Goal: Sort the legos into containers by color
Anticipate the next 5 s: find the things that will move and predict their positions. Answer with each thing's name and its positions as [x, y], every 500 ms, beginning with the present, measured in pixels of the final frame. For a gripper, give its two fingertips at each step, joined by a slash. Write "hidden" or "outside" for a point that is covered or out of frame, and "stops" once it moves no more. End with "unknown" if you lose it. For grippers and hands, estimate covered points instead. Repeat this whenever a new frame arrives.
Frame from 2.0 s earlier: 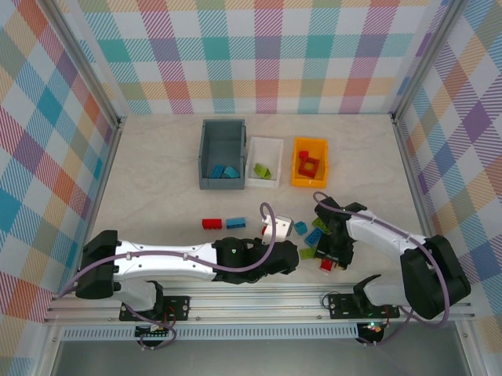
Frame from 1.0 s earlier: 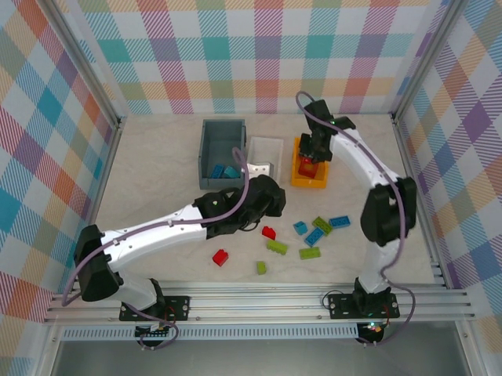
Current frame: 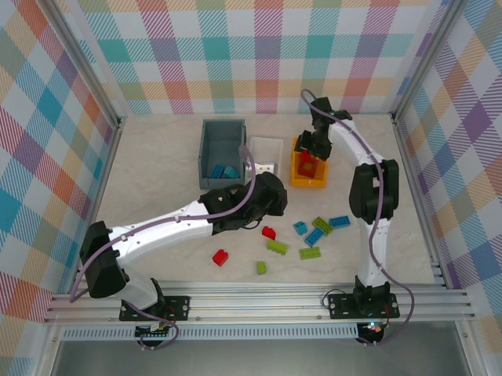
narrow blue brick: hidden hidden hidden [235, 223] hidden hidden [226, 155] [228, 156] stops
robot's left gripper: [273, 193]/[281, 194] [230, 210]/[246, 207] [227, 224]/[239, 209] [229, 226]/[233, 217] [227, 193]/[230, 189] [216, 140]/[221, 139] [223, 151]/[228, 150] [219, 150]/[229, 149] [211, 148]/[221, 145] [221, 219]/[230, 218] [213, 215]/[223, 214]
robot's right gripper: [300, 151]/[314, 156] [283, 180]/[300, 180] [274, 228]/[290, 218] [273, 229]/[288, 220] [270, 222]/[284, 215] [239, 186]/[255, 181] [234, 179]/[251, 174] [243, 177]/[260, 172] [262, 201]/[279, 197] [258, 230]/[273, 221] [265, 234]/[273, 229]

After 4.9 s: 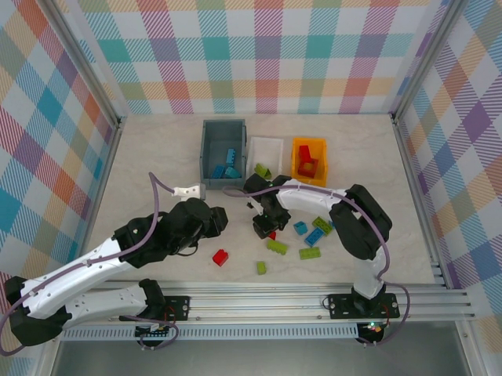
red sloped brick: [269, 233] [295, 196] [308, 172] [306, 173] [308, 175] [308, 175] [308, 175] hidden hidden hidden hidden
long green brick: [276, 247] [276, 247] [276, 247] [276, 247] hidden hidden [278, 248] [270, 192] [265, 153] [267, 163] [270, 160]
robot's left gripper: [214, 215]/[223, 213] [217, 215]/[227, 214] [270, 202]/[281, 202] [280, 212]/[291, 213] [271, 244]/[292, 250] [272, 251]/[289, 245] [274, 248]/[284, 240] [278, 227]/[284, 224] [264, 149]/[269, 147] [262, 160]/[273, 158] [257, 134]/[268, 131]
robot's right gripper: [264, 234]/[273, 228] [273, 212]/[280, 209] [304, 165]/[311, 166] [298, 166]/[310, 168] [310, 165]/[328, 167] [316, 185]/[334, 187] [316, 187]/[335, 189] [313, 187]/[330, 189] [280, 178]/[295, 174] [279, 174]/[295, 171] [281, 189]/[296, 186]

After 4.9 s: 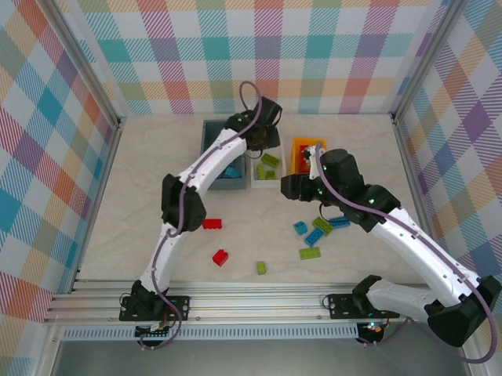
long red brick: [212, 223] [212, 223] [212, 223] [212, 223] [213, 223] [260, 193] [306, 164] [305, 168] [301, 170] stops
robot's left gripper: [262, 143]/[274, 140] [205, 145]/[217, 140] [156, 213]/[165, 208] [150, 220]/[159, 214] [156, 219]/[164, 214] [175, 213]/[183, 209] [251, 202]/[259, 200] [264, 204]/[273, 203] [266, 205]/[276, 205] [263, 212]/[274, 212] [282, 229]/[299, 223]
robot's right gripper: [281, 182]/[297, 179] [258, 220]/[273, 213] [215, 240]/[228, 221] [206, 231]/[215, 214] [209, 227]/[215, 217] [229, 203]/[233, 198] [309, 154]/[316, 154] [301, 161]/[309, 161] [298, 161]/[309, 162] [322, 142]/[337, 144] [326, 186]/[345, 189]

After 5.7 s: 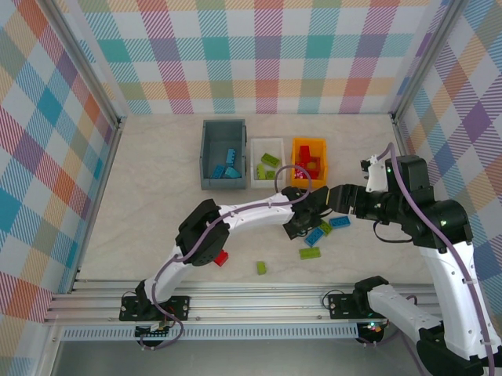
square red brick: [220, 257] [220, 257] [220, 257] [220, 257] [220, 257] [220, 257] hidden hidden hidden hidden [312, 165]
robot's left gripper: [295, 231]/[310, 223] [297, 229]/[304, 226] [241, 174]/[249, 170] [217, 152]/[224, 150] [215, 156]/[225, 154] [208, 148]/[218, 146] [149, 195]/[160, 187] [133, 222]/[144, 214] [139, 220]/[149, 212] [206, 203]/[216, 198] [259, 205]/[270, 204]
robot's right gripper: [329, 196]/[348, 200] [329, 196]/[348, 200] [291, 211]/[308, 206] [257, 199]/[274, 193] [255, 198]/[272, 192] [253, 203]/[269, 197] [219, 269]/[236, 253] [215, 269]/[230, 253] [218, 259]/[226, 251] [294, 179]/[307, 179] [306, 158]/[318, 160]

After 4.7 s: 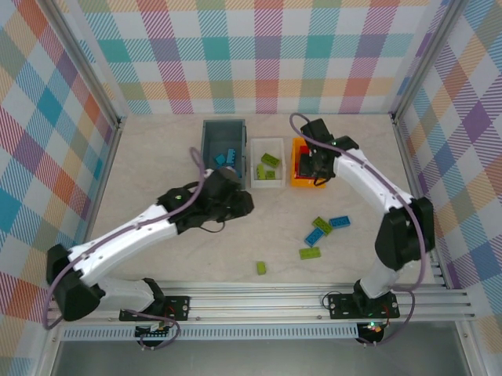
small green brick: [261, 268] [261, 268] [261, 268] [261, 268] [261, 267] [261, 264] hidden [264, 165] stops
robot's left gripper: [238, 206]/[249, 203] [261, 204]/[272, 202] [260, 206]/[272, 204] [245, 249]/[265, 247] [251, 267]/[266, 266] [259, 232]/[264, 232] [268, 153]/[273, 152] [259, 158]/[269, 156] [261, 148]/[275, 146] [286, 188]/[302, 193] [308, 232]/[324, 245]
robot's right gripper: [305, 170]/[317, 171] [306, 162]/[317, 163] [303, 165]/[319, 167] [291, 175]/[309, 175] [299, 220]/[317, 220] [295, 215]/[311, 215] [281, 186]/[296, 185] [280, 186]/[296, 185] [292, 192]/[309, 193] [321, 199]/[340, 205] [349, 209]/[370, 219]

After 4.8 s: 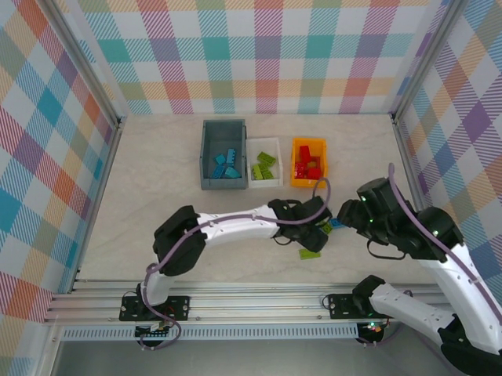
robot's left gripper: [302, 228]/[318, 240] [309, 230]/[322, 242] [303, 228]/[310, 233] [236, 163]/[245, 163] [223, 144]/[230, 144] [214, 143]/[225, 142] [215, 136]/[226, 135] [252, 189]/[267, 191] [248, 229]/[262, 235] stops
robot's right gripper: [345, 212]/[365, 221] [348, 207]/[368, 217] [339, 204]/[360, 212] [266, 206]/[281, 202] [232, 188]/[246, 184] [236, 186]/[251, 183] [262, 195]/[276, 195] [304, 235]/[322, 245] [302, 243]/[312, 259] [305, 245]/[310, 260] [307, 250]/[310, 259]

